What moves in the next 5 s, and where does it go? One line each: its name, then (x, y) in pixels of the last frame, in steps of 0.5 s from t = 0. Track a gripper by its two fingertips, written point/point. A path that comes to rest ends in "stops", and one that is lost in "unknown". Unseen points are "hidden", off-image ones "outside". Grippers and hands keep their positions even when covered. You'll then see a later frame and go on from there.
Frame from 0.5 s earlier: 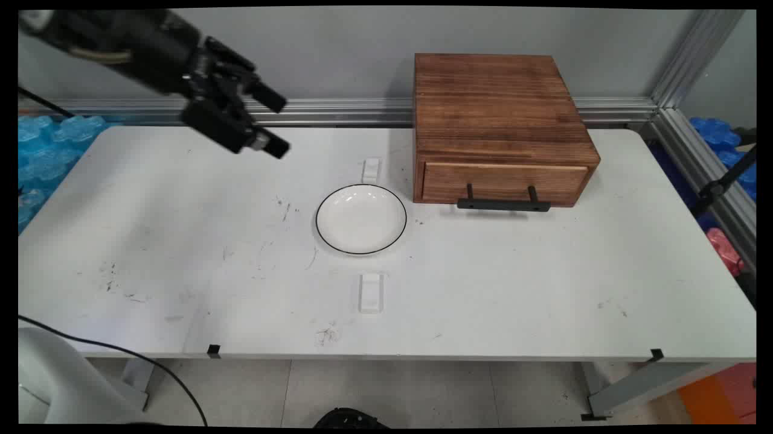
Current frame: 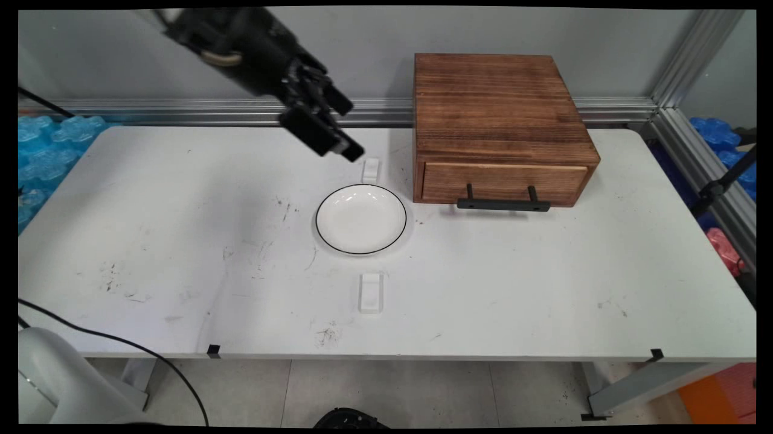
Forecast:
black robot gripper: (360, 154)/(349, 108) (404, 168)/(393, 126) (448, 181)/(438, 144) (479, 198)/(469, 163) (494, 210)/(485, 176) (503, 220)/(495, 186) (507, 228)/(500, 194) (505, 232)/(499, 198) (501, 236)/(496, 203) (501, 243)/(497, 208) (503, 259)/(499, 221)

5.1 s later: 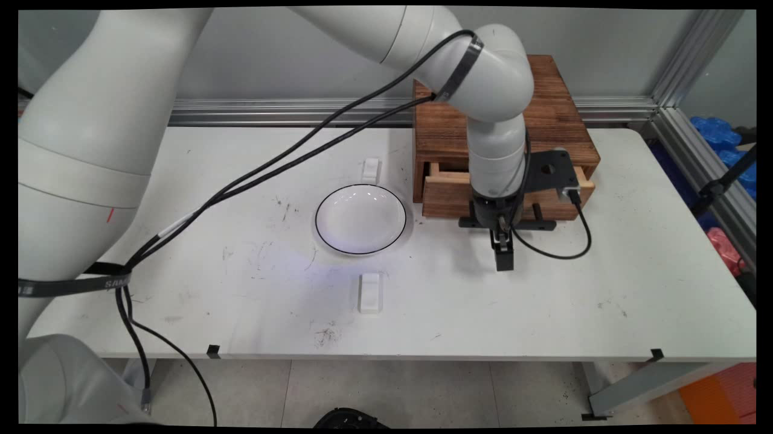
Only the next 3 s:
wooden drawer with black handle: (507, 195) (510, 203) (513, 212) (518, 223) (522, 236) (525, 246) (528, 256)
metal knife: hidden hidden (502, 201) (506, 220) (510, 238) (512, 251) (515, 264)
metal fork: hidden hidden hidden (491, 179) (494, 194) (497, 205) (499, 216)
black robot gripper: (504, 262)/(499, 223) (506, 281)/(502, 240) (509, 303)/(505, 258) (514, 330)/(509, 282) (521, 360)/(515, 308) (521, 382)/(515, 327) (521, 404)/(515, 346)

